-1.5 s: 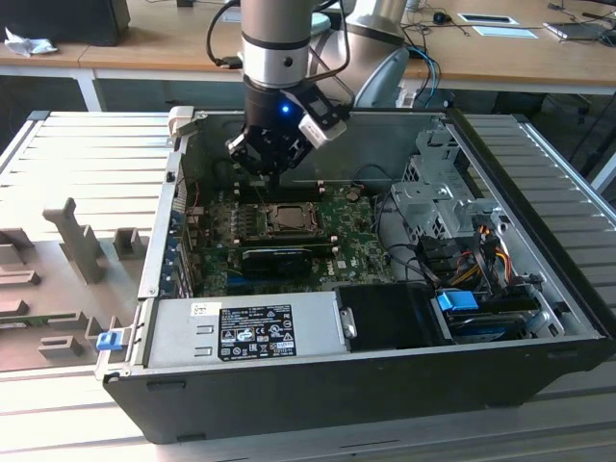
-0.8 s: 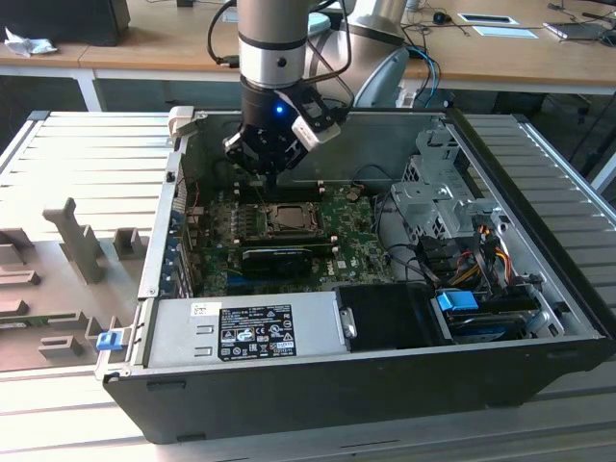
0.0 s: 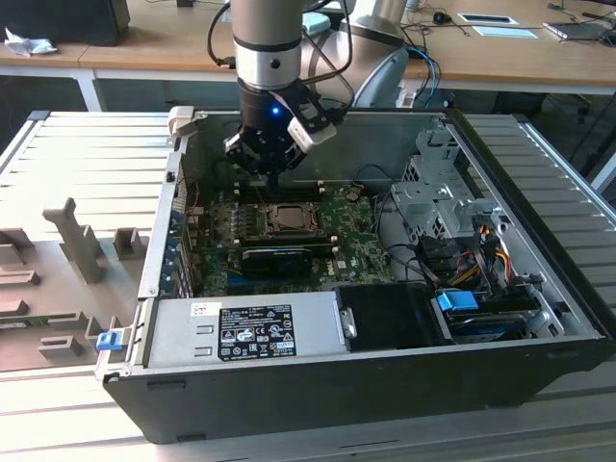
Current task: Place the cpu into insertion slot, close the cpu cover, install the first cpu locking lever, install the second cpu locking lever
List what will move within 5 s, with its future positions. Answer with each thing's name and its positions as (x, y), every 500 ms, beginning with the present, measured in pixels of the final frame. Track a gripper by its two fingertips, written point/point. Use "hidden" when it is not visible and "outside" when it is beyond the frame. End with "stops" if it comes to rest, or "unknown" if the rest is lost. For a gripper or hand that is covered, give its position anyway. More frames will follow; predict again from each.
first metal CPU locking lever: (261, 196) (261, 196) (261, 196) (261, 196) (268, 196) (276, 196) (285, 195) stops
gripper: (274, 200)/(273, 200) (272, 201)/(272, 201) (248, 202)/(248, 202) (243, 189)/(243, 189) (257, 190)/(256, 190) (276, 192)/(276, 193) (280, 192)/(280, 192) (284, 197)/(284, 197) (289, 198)/(289, 198) (293, 199)/(293, 199) (297, 199)/(297, 199)

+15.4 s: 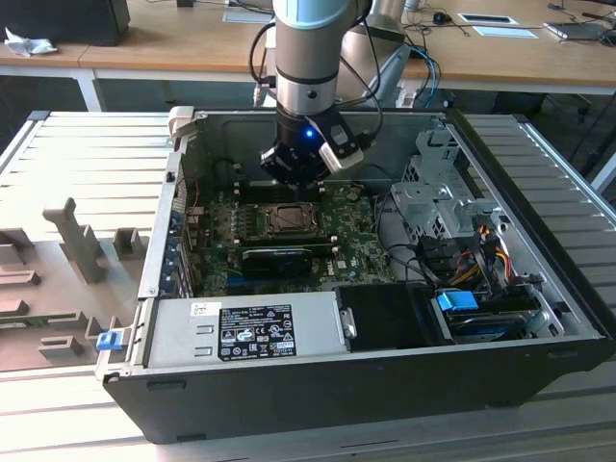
gripper: (302, 206)/(302, 206) (302, 208)/(302, 208) (303, 209)/(302, 209) (303, 208)/(303, 208) (303, 206)/(303, 206) (303, 208)/(303, 208) (304, 211)/(304, 211) (304, 212)/(304, 212) (305, 212)/(304, 213) (304, 219)/(303, 219) (305, 230)/(305, 230)

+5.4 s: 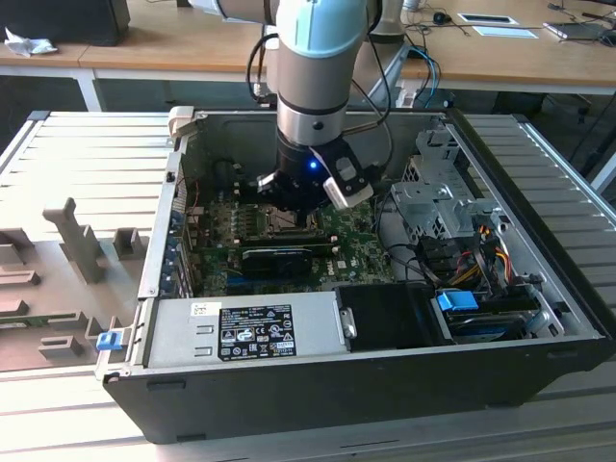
gripper: (302, 233)/(302, 233) (291, 236)/(291, 236) (279, 240)/(279, 240) (272, 241)/(272, 241) (270, 241)/(269, 241) (268, 241)/(268, 241) (268, 241)/(268, 241) (268, 241)/(267, 241) (268, 238)/(267, 238) (267, 227)/(267, 227) (279, 221)/(279, 221)

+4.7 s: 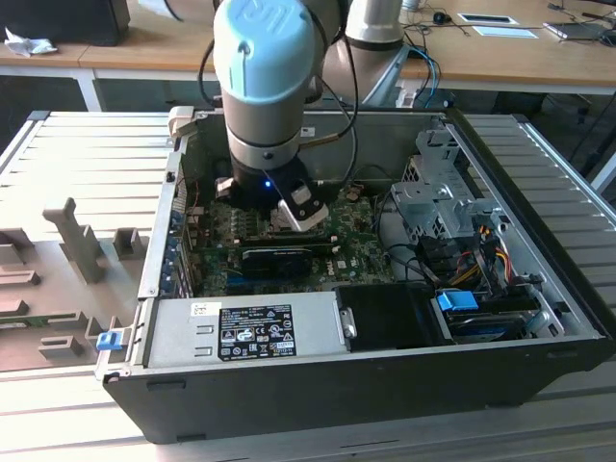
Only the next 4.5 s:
gripper: (267, 223)/(267, 223) (287, 221)/(286, 221) (290, 227)/(290, 227) (283, 231)/(283, 231) (278, 237)/(278, 237) (276, 242)/(276, 242) (271, 244)/(271, 244) stops

